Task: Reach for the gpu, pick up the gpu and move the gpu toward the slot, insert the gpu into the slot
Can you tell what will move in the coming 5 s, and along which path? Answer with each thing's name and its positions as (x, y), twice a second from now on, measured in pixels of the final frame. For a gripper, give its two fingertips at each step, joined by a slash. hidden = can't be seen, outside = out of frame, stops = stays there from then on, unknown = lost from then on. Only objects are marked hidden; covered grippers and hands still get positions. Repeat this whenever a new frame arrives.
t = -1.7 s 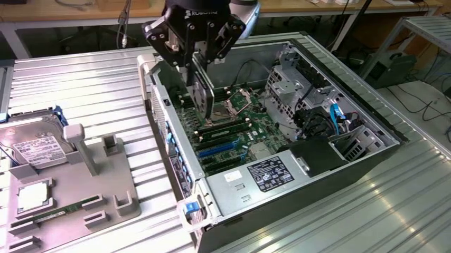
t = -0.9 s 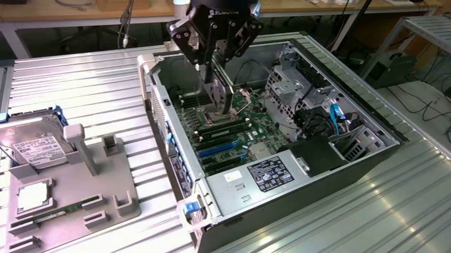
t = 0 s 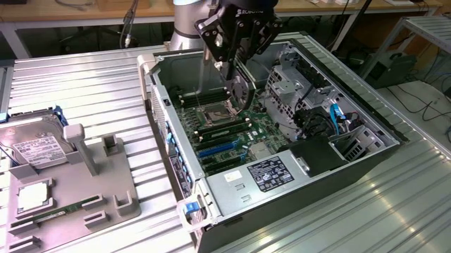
graphics card: (236, 78) (244, 77) (251, 75) (259, 74) (265, 73) (272, 72) (273, 72) (273, 72) (273, 71) stops
gripper: (237, 74)/(228, 76) (243, 73)/(234, 75) (251, 72)/(242, 74) (258, 71)/(249, 73) (268, 70)/(260, 71) (276, 68)/(268, 70) stops

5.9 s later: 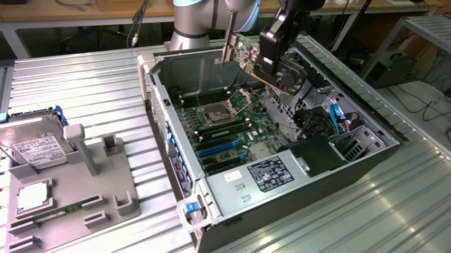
graphics card: (267, 68) (265, 68) (264, 67) (262, 66) (261, 66) (260, 65) stops

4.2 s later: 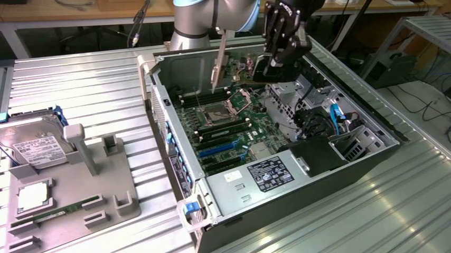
graphics card: (257, 66) (257, 67) (257, 67) (257, 68) (256, 70) (255, 72) (253, 75) (252, 78) (251, 82) (251, 84) (250, 88)
gripper: (266, 67)/(269, 73) (265, 67)/(269, 73) (264, 67)/(269, 74) (264, 68)/(269, 74) (261, 68)/(266, 74) (260, 71)/(265, 77) (258, 74)/(263, 80) (256, 78)/(261, 84) (255, 82)/(260, 88) (255, 85)/(260, 91) (255, 86)/(260, 92)

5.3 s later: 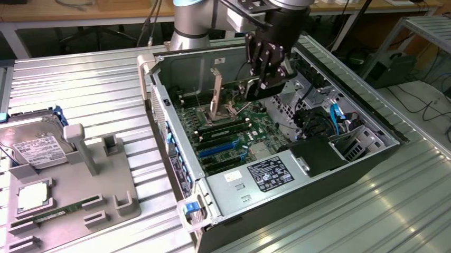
graphics card: (249, 90) (247, 93) (244, 97) (242, 100) (239, 103) (237, 104) (235, 105) stops
gripper: (255, 87)/(259, 93) (253, 89)/(257, 95) (250, 94)/(254, 100) (247, 97)/(251, 103) (245, 99)/(249, 106) (243, 101)/(247, 107) (242, 101)/(246, 107) (241, 101)/(245, 107) stops

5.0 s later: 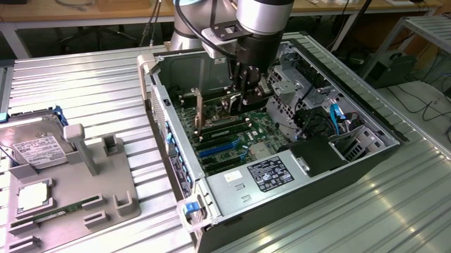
graphics card: (232, 105) (231, 106) (231, 106) (230, 107) (231, 108) (231, 109) (232, 115) (233, 117) (232, 119) (230, 119) (228, 120)
gripper: (238, 102)/(242, 108) (237, 102)/(241, 108) (236, 102)/(240, 108) (236, 102)/(240, 108) (236, 104)/(241, 110) (237, 106)/(240, 112) (238, 112)/(242, 119) (238, 115)/(242, 121) (237, 116)/(241, 122) stops

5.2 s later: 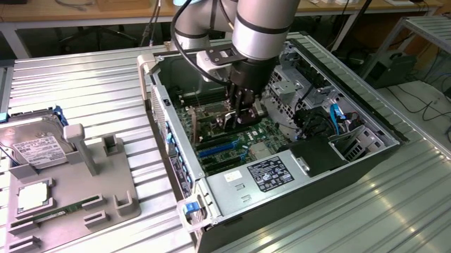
graphics card: (228, 120) (226, 121) (225, 121) (224, 121) (222, 122) (222, 123) (222, 124) (222, 125) (222, 128) (222, 132) (221, 136)
gripper: (234, 118)/(238, 125) (231, 119)/(235, 126) (231, 119)/(234, 126) (229, 120)/(233, 126) (229, 120)/(233, 127) (228, 121)/(232, 128) (228, 122)/(232, 128) (228, 124)/(232, 131) (227, 127)/(231, 134) (227, 130)/(230, 136) (226, 132)/(230, 139)

